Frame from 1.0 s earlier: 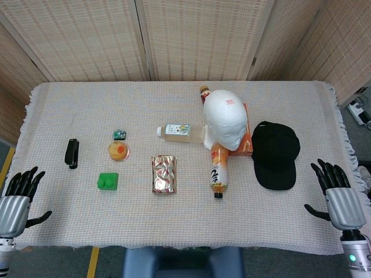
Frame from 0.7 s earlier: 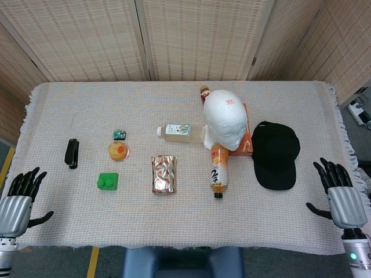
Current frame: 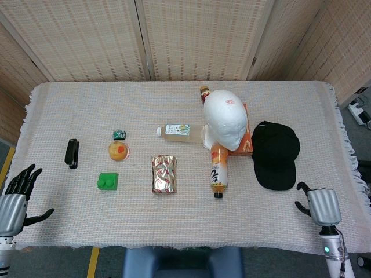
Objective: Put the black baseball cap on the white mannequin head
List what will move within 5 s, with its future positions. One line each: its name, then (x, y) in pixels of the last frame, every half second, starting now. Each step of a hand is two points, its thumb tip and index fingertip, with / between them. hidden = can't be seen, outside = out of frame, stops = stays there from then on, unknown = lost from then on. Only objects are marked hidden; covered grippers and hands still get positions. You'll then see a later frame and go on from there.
black baseball cap: (275, 155) (275, 155) (275, 155) (275, 155) (275, 153) (275, 145) (278, 137) (297, 129) (270, 105) (241, 97) (227, 111)
left robot hand: (54, 209)/(42, 169) (46, 206)/(28, 166) (46, 206)/(28, 166) (46, 204)/(27, 165) (43, 203)/(24, 164) (40, 203)/(17, 164) (39, 203)/(16, 164) (40, 203)/(18, 164) (36, 201)/(13, 163) (34, 201)/(10, 162) (34, 201)/(9, 163)
right robot hand: (296, 202)/(297, 188) (286, 199)/(290, 191) (282, 193)/(286, 185) (281, 190)/(285, 182) (279, 186)/(282, 178) (285, 174)/(288, 166) (293, 164)/(294, 157) (306, 145)/(310, 134) (278, 120)/(281, 108) (240, 114)/(246, 103) (219, 132)/(224, 122)

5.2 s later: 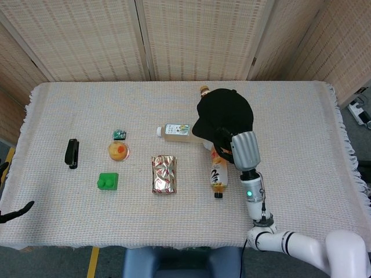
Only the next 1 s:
left robot hand: (34, 202)/(9, 163) (34, 202)/(9, 163) (38, 206)/(16, 167)
right robot hand: (215, 143)/(218, 132) (222, 151)/(225, 121) (253, 175)/(253, 137)

